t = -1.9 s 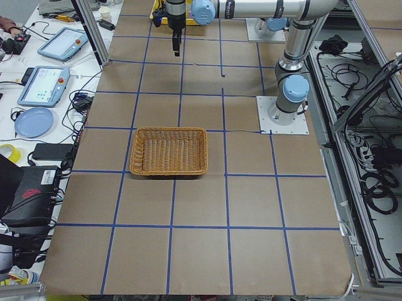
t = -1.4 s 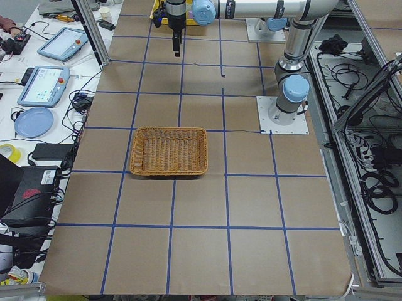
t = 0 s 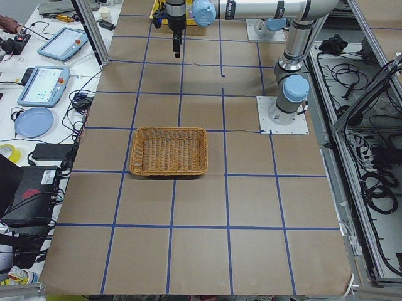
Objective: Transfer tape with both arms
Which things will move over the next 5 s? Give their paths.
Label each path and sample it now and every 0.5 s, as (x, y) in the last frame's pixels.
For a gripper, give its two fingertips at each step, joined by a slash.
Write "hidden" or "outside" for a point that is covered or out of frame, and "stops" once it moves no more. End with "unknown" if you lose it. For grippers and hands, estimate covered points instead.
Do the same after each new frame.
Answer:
robot's right gripper: outside outside outside outside outside outside (184, 5)/outside (185, 9)/(181, 4) (184, 8)/(183, 7) (181, 0)/outside outside

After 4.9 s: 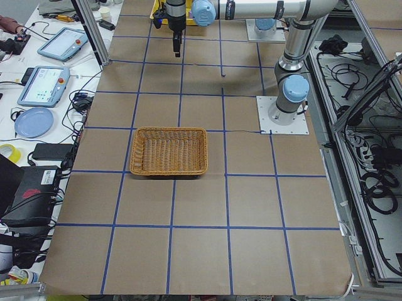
yellow tape roll: hidden hidden (177, 49) (169, 54) (167, 58) stops
robot's left gripper: (178, 57)/(179, 45) (178, 57)/(179, 45) (178, 58)/(179, 45) (178, 58)/(179, 46) (178, 58)/(179, 46) (178, 58)/(179, 46) (176, 57)/(178, 44) (170, 51)/(171, 38) (166, 52)/(167, 40) (161, 63)/(163, 52) (163, 70)/(164, 58)
robot's right gripper: outside (170, 18)/(170, 16) (178, 43)/(178, 41) (169, 49)/(170, 47) (168, 54)/(169, 52) (168, 55)/(169, 50) (170, 36)/(171, 27) (186, 4)/outside outside stops

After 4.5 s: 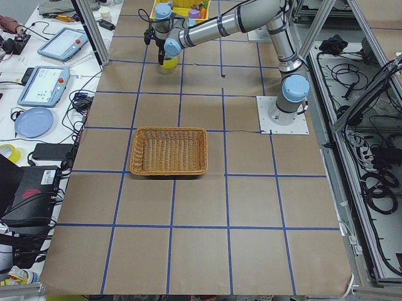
yellow tape roll: (168, 60) (168, 60) (168, 60) (168, 61) (162, 79) (165, 107) (170, 136) (171, 142) (172, 147) (173, 151) (173, 151)
robot's left gripper: (161, 64)/(163, 52) (163, 70)/(165, 58) (166, 69)/(167, 62) (166, 68)/(167, 65) (157, 87)/(158, 84) (154, 117)/(155, 114) (164, 146)/(166, 143) (169, 159)/(170, 155) (157, 154)/(162, 143) (151, 121)/(157, 108) (158, 80)/(161, 67)

